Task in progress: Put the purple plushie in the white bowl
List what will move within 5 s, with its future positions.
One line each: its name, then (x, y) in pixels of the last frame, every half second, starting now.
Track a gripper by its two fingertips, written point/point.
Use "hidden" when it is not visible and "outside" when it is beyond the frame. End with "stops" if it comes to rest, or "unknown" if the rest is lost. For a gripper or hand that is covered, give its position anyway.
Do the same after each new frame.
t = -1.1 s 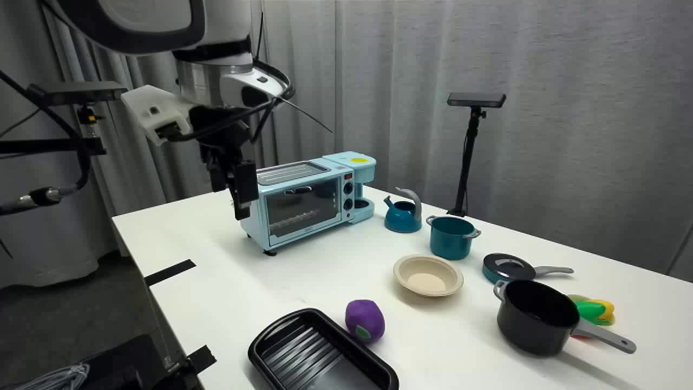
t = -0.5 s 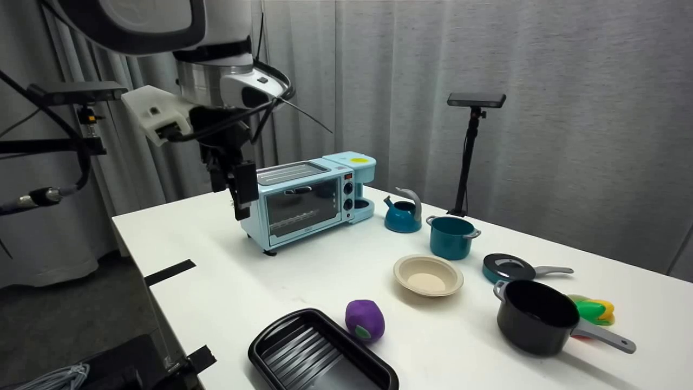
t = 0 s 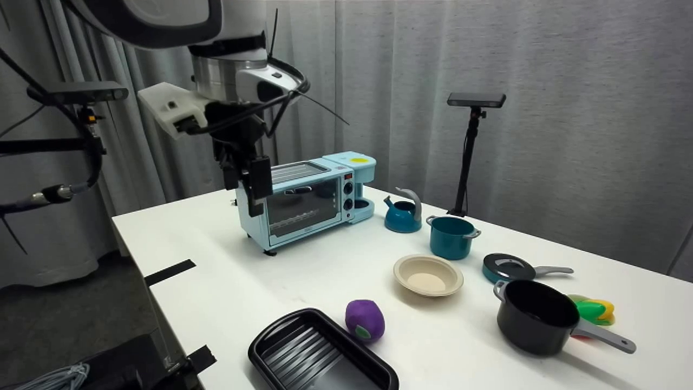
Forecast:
purple plushie: (365, 322) (365, 322) (365, 322) (368, 318) (382, 298) (397, 280) (416, 265) (436, 251) (438, 263) (434, 268) (429, 273)
robot gripper: (232, 188)/(256, 216) (267, 228)/(295, 255) (302, 268)/(334, 295) (335, 298)/(368, 324) (360, 285)/(386, 308) (384, 272)/(403, 293) (404, 258)/(423, 277) (424, 244)/(442, 262) (425, 257)/(445, 274) (416, 264)/(444, 279) (410, 262)/(444, 282)

